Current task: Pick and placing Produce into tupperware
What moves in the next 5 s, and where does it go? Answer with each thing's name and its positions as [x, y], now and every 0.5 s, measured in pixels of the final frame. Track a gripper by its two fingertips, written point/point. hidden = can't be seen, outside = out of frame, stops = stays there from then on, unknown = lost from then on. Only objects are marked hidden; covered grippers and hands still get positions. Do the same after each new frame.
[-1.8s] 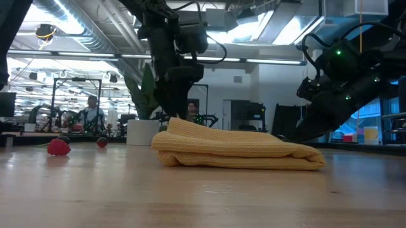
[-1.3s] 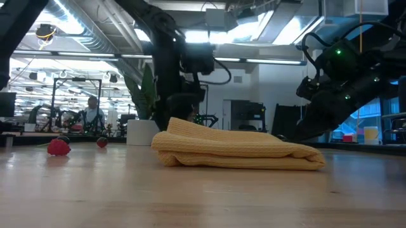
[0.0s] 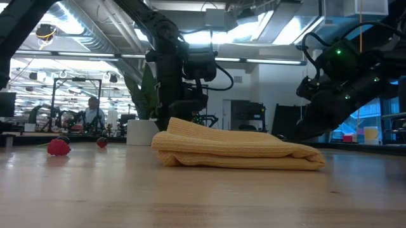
red strawberry: hidden hidden hidden hidden [240, 59] hidden [396, 5] hidden hidden hidden hidden
robot's left gripper: [173, 154]/[180, 156] [174, 154]/[178, 156] [172, 150]/[175, 151] [213, 109]/[215, 101] [284, 32]/[277, 13] outside outside outside outside outside outside

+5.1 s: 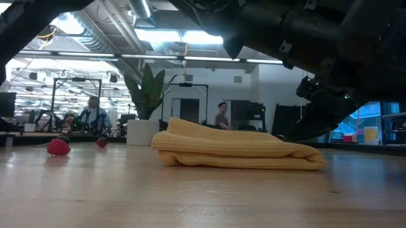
robot's left gripper: outside outside outside outside outside outside [399, 90]/outside [235, 69]/[237, 61] [157, 71]/[154, 70] [102, 104]/[96, 99] [70, 139]/[59, 138]
robot's right gripper: [287, 142]/[288, 145] [288, 142]/[288, 145] [288, 142]/[288, 145] [288, 142]/[288, 145] [288, 142]/[288, 145] [288, 142]/[288, 145] [288, 143]/[288, 146] [291, 148]/[291, 151] [293, 154]/[293, 155] [293, 154]/[293, 155] [290, 150]/[290, 152]

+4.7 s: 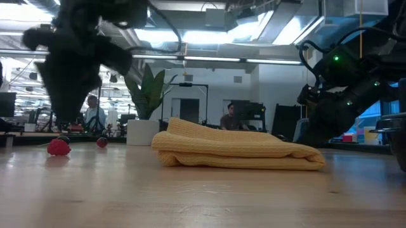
red raspberry: [58, 148] [58, 148] [58, 148] [58, 148] [58, 148] [63, 147] [119, 106] [174, 67] [200, 47] [212, 33] [216, 28]
robot's left gripper: [73, 122]/[64, 121] [73, 138]/[63, 139] [69, 147]/[59, 150] [63, 159]/[51, 164] [63, 161]/[54, 165] [62, 161]/[56, 164] [126, 109]/[123, 108] [181, 72]/[180, 74] [208, 48]/[207, 50] [221, 32]/[221, 34] [221, 32]/[221, 34]
robot's right gripper: [293, 153]/[292, 155] [290, 149]/[289, 151] [290, 150]/[289, 151] [289, 148]/[289, 150] [289, 148]/[289, 150] [289, 148]/[289, 150] [268, 114]/[272, 126] [241, 43]/[238, 65] [233, 25]/[230, 49] [219, 15]/[217, 40] [209, 13]/[208, 38]

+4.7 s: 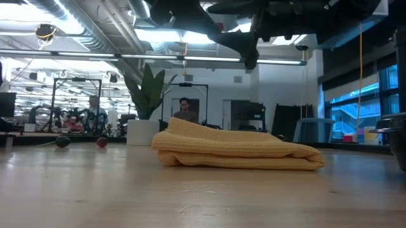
red raspberry: [216, 28] [217, 28] [217, 28] [221, 38] [232, 60] [327, 75] hidden hidden hidden hidden hidden
robot's left gripper: [221, 33]/[221, 35] [221, 32]/[221, 34] [221, 31]/[222, 34] [221, 30]/[222, 32] [209, 28]/[213, 30] [187, 55]/[192, 58] [180, 72]/[183, 73] [179, 75]/[183, 76] [179, 75]/[183, 75] [179, 75]/[184, 75] [175, 76]/[179, 75]
robot's right gripper: [211, 12]/[209, 37] [209, 16]/[208, 36] [209, 22]/[208, 33] [209, 22]/[209, 33] [216, 49]/[216, 58] [313, 84]/[313, 91] outside outside outside outside outside

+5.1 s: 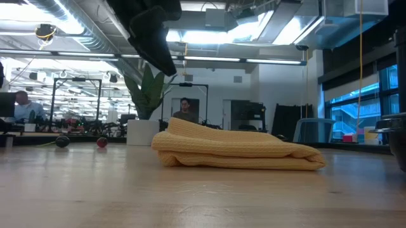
red cherry: [102, 142] [102, 142] [102, 142] [102, 142] [102, 142] [102, 142] [102, 142] [102, 142] [101, 142] [115, 130] [168, 91]
robot's left gripper: [172, 76]/[175, 75] [163, 84]/[168, 84] [153, 88]/[157, 89] [134, 95]/[142, 96] [120, 107]/[131, 110] [105, 126]/[115, 132] [96, 142]/[106, 147] [99, 143]/[108, 147] [101, 144]/[105, 146] [108, 139]/[111, 137] [170, 96]/[169, 89]
robot's right gripper: outside [333, 70]/[336, 79] [263, 60]/[264, 70] [261, 72]/[256, 86] [262, 74]/[258, 87] [265, 79]/[261, 93] stops

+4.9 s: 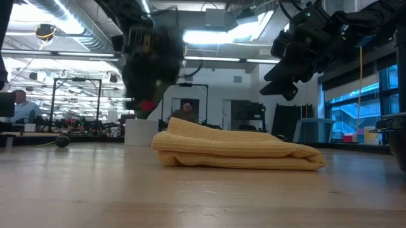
red cherry: [147, 106] [226, 49] [290, 24] hidden hidden hidden hidden hidden hidden hidden hidden
robot's left gripper: [145, 112]/[147, 106] [230, 57]/[228, 50] [267, 17]/[268, 10] [377, 55]/[384, 49] outside outside [390, 101]/outside [225, 66]/[227, 60] [120, 72]/[123, 73] [60, 112]/[65, 117] [70, 130]/[77, 134]
robot's right gripper: [267, 82]/[262, 95] [267, 81]/[262, 94] [264, 84]/[261, 96] [266, 87]/[263, 99] [273, 96]/[270, 108] [273, 96]/[270, 108] [274, 97]/[271, 109] [276, 98]/[273, 111] [275, 98]/[272, 110] [273, 95]/[269, 107] [270, 92]/[267, 104]

